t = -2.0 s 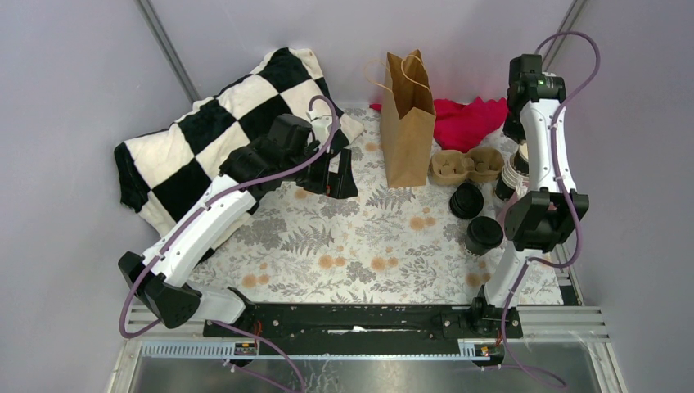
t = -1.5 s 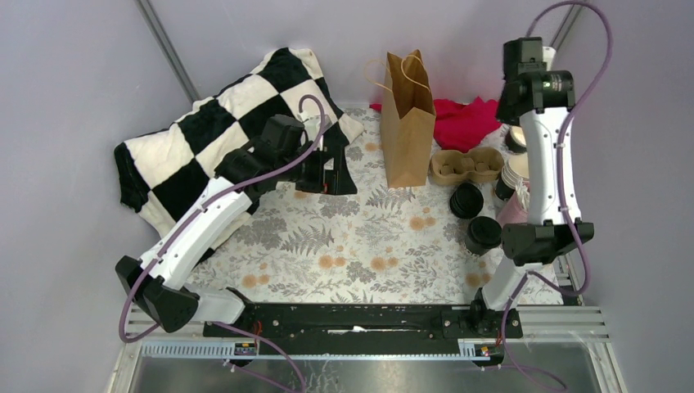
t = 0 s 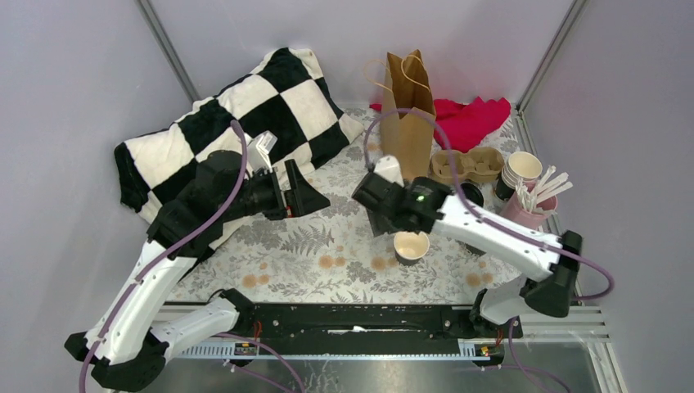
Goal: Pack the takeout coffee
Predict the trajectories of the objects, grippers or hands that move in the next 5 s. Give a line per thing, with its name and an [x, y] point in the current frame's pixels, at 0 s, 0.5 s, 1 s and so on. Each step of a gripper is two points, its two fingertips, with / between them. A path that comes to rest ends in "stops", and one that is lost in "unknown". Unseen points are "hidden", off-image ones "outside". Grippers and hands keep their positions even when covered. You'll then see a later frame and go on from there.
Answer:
black plastic lid: [466, 200] [466, 200] [466, 200] [466, 200] [463, 196] [441, 175] [387, 175] [381, 185] stops
robot's left gripper: [305, 205]/[329, 201] [318, 210]/[342, 204] [326, 192]/[353, 190] [325, 193]/[352, 191] [325, 193]/[353, 190] [341, 190]/[364, 182] [372, 203]/[393, 195] [368, 197]/[387, 189] stops
robot's right gripper: [382, 223]/[403, 217] [449, 188]/[465, 190] [455, 190]/[463, 193] [459, 190]/[460, 191] [461, 187]/[461, 187] [441, 163]/[441, 163] [388, 166]/[388, 166] [386, 170]/[386, 170] stops

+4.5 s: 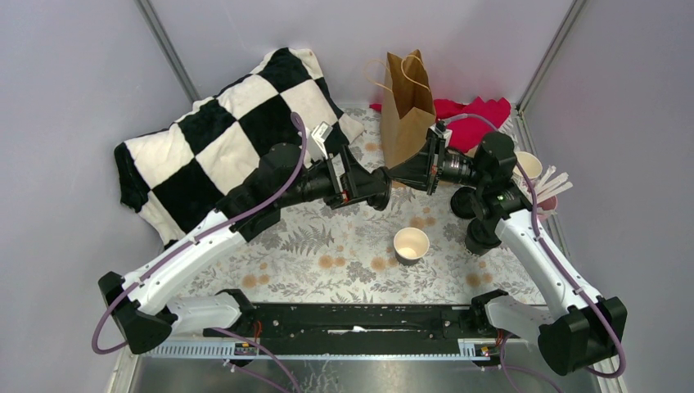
black plastic lid: [380, 189] [380, 189] [380, 190] [381, 189] [381, 187] [381, 190] [407, 217] [421, 240] [413, 242] stops
robot's left gripper: [368, 195]/[387, 186] [369, 193]/[387, 184] [370, 193]/[387, 183] [371, 193]/[387, 184] [371, 193]/[388, 183] [371, 195]/[388, 186] [388, 216]/[412, 215] [407, 239]/[434, 250] [399, 237]/[425, 250] stops
robot's right gripper: [386, 173]/[386, 173] [386, 175]/[386, 175] [386, 175]/[386, 175] [386, 174]/[386, 174] [386, 173]/[386, 173] [388, 169]/[386, 185] [442, 169]/[474, 177] [483, 199]/[519, 203] [479, 203]/[515, 206] [475, 206]/[510, 210] [472, 209]/[506, 212]

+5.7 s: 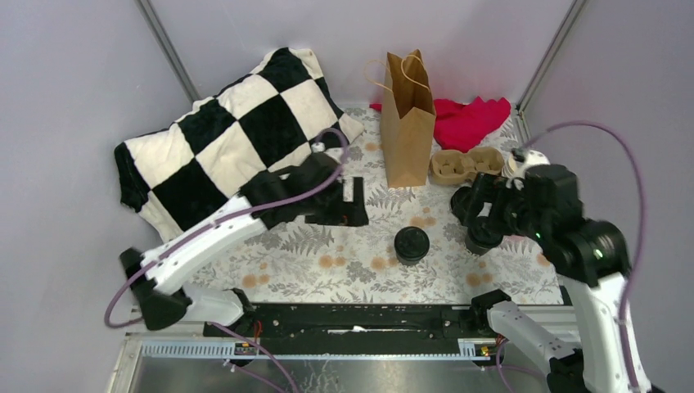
robot's left gripper: [336, 221]/[368, 223] [365, 249]/[384, 239] [382, 255]/[400, 247] [387, 252]/[405, 243] [392, 249]/[410, 241] [393, 249]/[410, 242] [390, 254]/[407, 247] [388, 249]/[405, 243] [387, 242]/[408, 235] [384, 232]/[404, 224] [389, 240]/[404, 235]
robot's right gripper: [454, 209]/[488, 214] [424, 232]/[441, 236] [422, 234]/[433, 237] [426, 233]/[433, 235] [419, 233]/[433, 237] [417, 242]/[429, 247] [415, 247]/[428, 254] [416, 235]/[423, 243] [418, 222]/[425, 230] [417, 226]/[425, 235] [415, 232]/[422, 237]

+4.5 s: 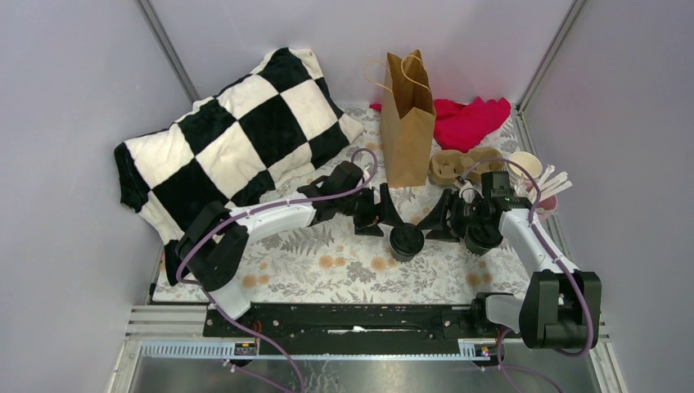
robot's left gripper: [384, 233]/[403, 225] [389, 240]/[404, 236] [387, 241]/[400, 238] [388, 242]/[397, 239] [390, 242]/[399, 239] [385, 238]/[404, 233] [375, 241]/[392, 235] [377, 245]/[393, 240] [378, 246]/[389, 241] [375, 235]/[393, 228] [372, 234]/[382, 229]

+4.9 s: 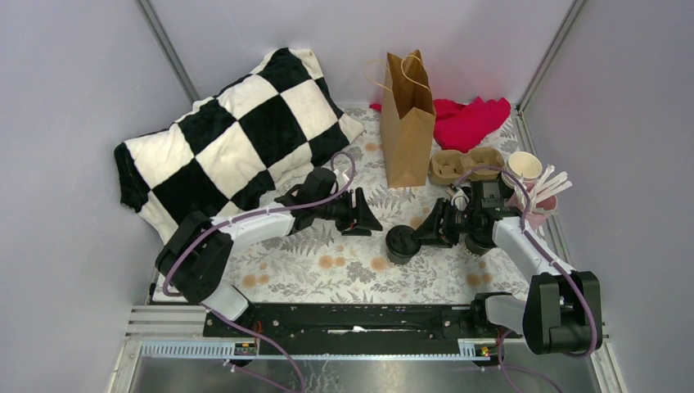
robot's left gripper: [372, 233]/[382, 228] [374, 246]/[385, 241] [374, 246]/[386, 241] [374, 245]/[387, 240] [374, 246]/[387, 240] [375, 247]/[390, 240] [370, 247]/[388, 240] [369, 242]/[390, 234] [372, 242]/[391, 235] [374, 245]/[390, 239] [375, 246]/[390, 244]

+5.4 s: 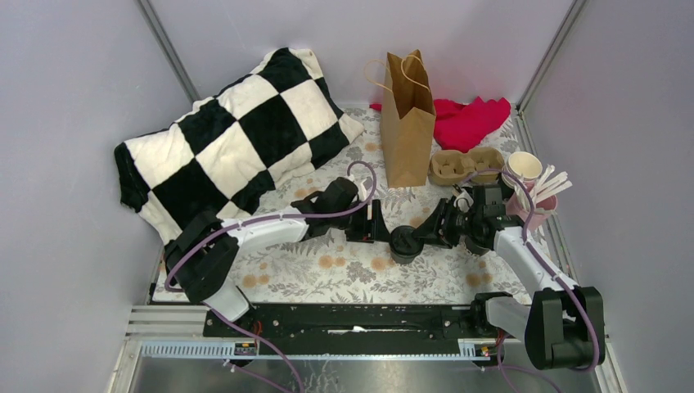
black paper coffee cup: [406, 245] [410, 246] [410, 246] [410, 246] [410, 246] [410, 246] [410, 246] [421, 245] [432, 243] [441, 242] [448, 241]
black plastic lid: [407, 241] [410, 242] [410, 242] [410, 242] [410, 242] [411, 242] [411, 242] [422, 240] [433, 239] [442, 237] [449, 237]
robot's left gripper: [374, 241]/[391, 241] [371, 243]/[395, 243] [367, 221]/[393, 220] [352, 200]/[380, 200] [347, 193]/[375, 193] stops
robot's right gripper: [412, 234]/[419, 240] [413, 233]/[423, 241] [417, 221]/[439, 233] [405, 226]/[436, 222] [396, 242]/[427, 233] [397, 244]/[428, 236] [396, 243]/[427, 235] [398, 242]/[425, 236] [409, 240]/[437, 235] [434, 236]/[463, 238] [434, 235]/[468, 237]

